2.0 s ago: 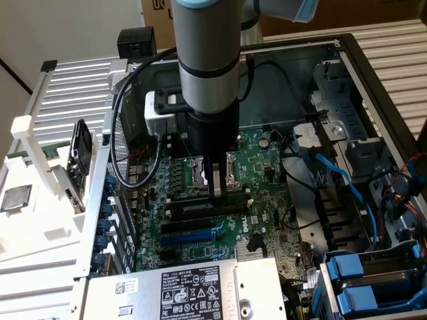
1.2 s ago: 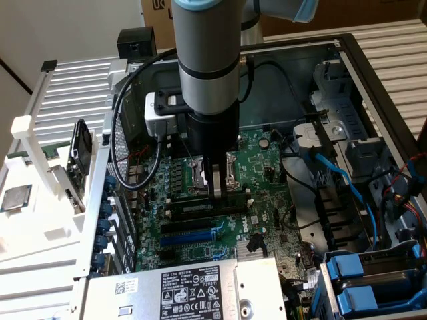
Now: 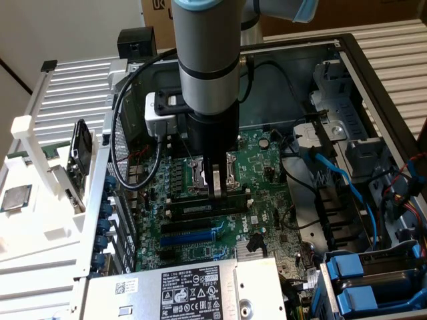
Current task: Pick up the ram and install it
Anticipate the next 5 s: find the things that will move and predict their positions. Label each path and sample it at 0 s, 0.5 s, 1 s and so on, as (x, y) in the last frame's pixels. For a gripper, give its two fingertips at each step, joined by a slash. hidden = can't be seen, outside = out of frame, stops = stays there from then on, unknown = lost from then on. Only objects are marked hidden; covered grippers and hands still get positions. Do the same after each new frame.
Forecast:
black two-finger gripper: (218, 208)/(217, 201) (217, 203)/(217, 196) (217, 198)/(216, 191) (217, 198)/(216, 191) (217, 198)/(216, 192) (217, 197)/(216, 193) (217, 196)/(216, 193) (217, 196)/(216, 193) (214, 196)/(213, 193) stops

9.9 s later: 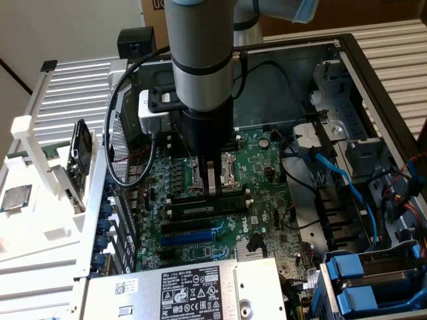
black two-finger gripper: (212, 203)/(211, 200) (212, 203)/(211, 200) (212, 202)/(211, 199) (212, 198)/(211, 195) (211, 194)/(211, 191) (211, 190)/(211, 187) (211, 187)/(211, 184) (211, 187)/(212, 185) (212, 188)/(213, 185) stops

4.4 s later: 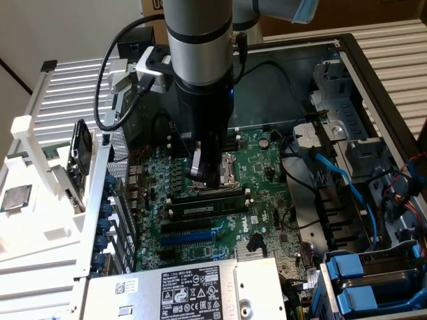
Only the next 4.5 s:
black two-finger gripper: (213, 188)/(214, 186) (213, 189)/(215, 187) (214, 189)/(216, 187) (215, 190)/(217, 188) (216, 191)/(218, 189) (216, 192)/(218, 190) (217, 193)/(219, 191) stops

